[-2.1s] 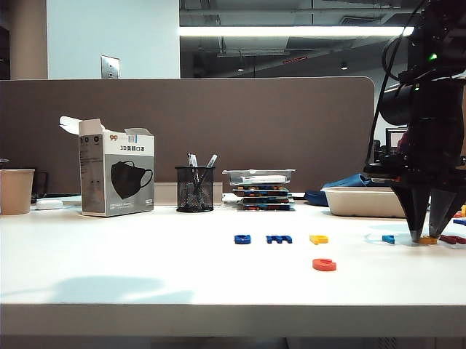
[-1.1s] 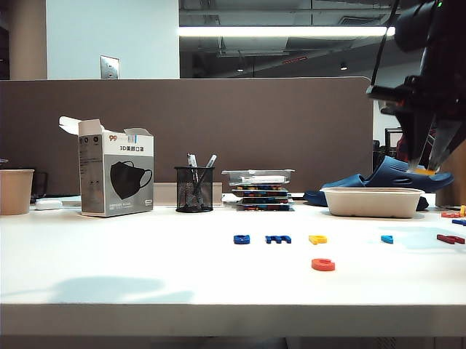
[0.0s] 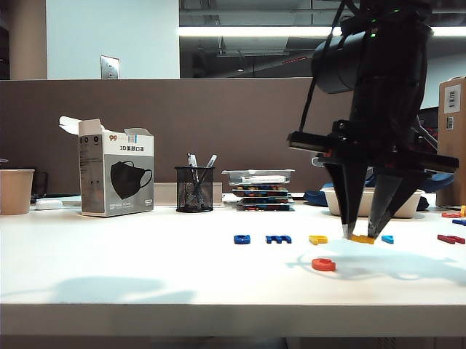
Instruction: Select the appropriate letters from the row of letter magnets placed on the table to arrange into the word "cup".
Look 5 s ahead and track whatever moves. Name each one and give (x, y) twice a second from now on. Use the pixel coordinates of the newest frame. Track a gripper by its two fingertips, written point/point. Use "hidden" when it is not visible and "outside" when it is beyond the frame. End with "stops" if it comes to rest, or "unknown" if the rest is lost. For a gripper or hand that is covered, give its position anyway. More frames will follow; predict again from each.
yellow letter u magnet: (362, 239) (374, 267) (367, 265) stops
robot's right gripper: (349, 235)/(368, 238) (363, 265)/(383, 268) (356, 262)/(375, 265) (350, 261)/(380, 265) (346, 259)/(382, 264) (322, 206)/(354, 211) (297, 146)/(335, 153) (296, 171)/(335, 175) (294, 212)/(331, 213) (300, 220)/(337, 220) (298, 229)/(336, 232)

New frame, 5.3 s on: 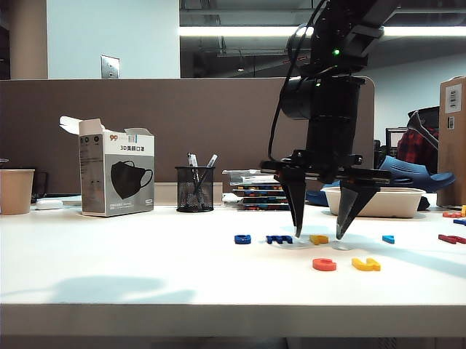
robot's right gripper: (299, 235)/(336, 238) (299, 238)/(337, 241) (305, 241)/(336, 242) (306, 241)/(336, 242) (309, 241)/(334, 242) (309, 241)/(334, 242) (309, 241)/(334, 242) (309, 241)/(334, 242) (310, 242)/(329, 242) stops

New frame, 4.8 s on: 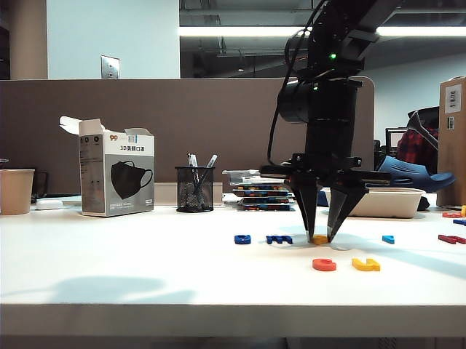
yellow letter p magnet: (320, 239) (317, 239) (314, 239) (312, 239) (312, 239) (312, 239) (312, 239) (312, 239) (312, 239) (312, 239) (309, 232)
robot's right gripper: (309, 242)/(326, 242) (309, 240)/(326, 241) (303, 225)/(320, 226) (306, 227)/(323, 228) (303, 226)/(321, 226) (299, 227)/(318, 226) (299, 234)/(318, 233) (299, 240)/(317, 239) (302, 240)/(316, 239) (303, 239)/(314, 239) (300, 232)/(310, 231)

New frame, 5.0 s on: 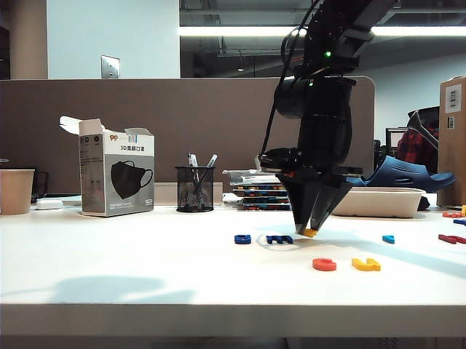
yellow letter p magnet: (309, 233) (316, 221) (339, 185) (367, 173) (406, 222) (420, 250) (419, 263) stops
robot's right gripper: (300, 233)/(311, 233) (305, 220)/(317, 220) (333, 183)/(346, 184) (354, 168)/(367, 169) (405, 224)/(421, 225) (406, 252)/(423, 254) (408, 260)/(425, 262) (408, 260)/(426, 262) (401, 259)/(433, 263) (402, 255)/(435, 258) (378, 199)/(390, 201)

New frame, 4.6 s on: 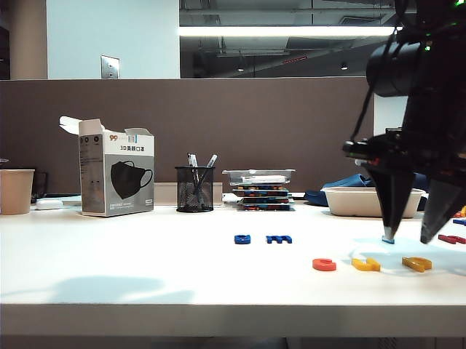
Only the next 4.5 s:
robot's right gripper: (391, 237)/(423, 241) (373, 183)/(373, 183) (402, 118)/(402, 118) outside outside outside outside outside outside outside

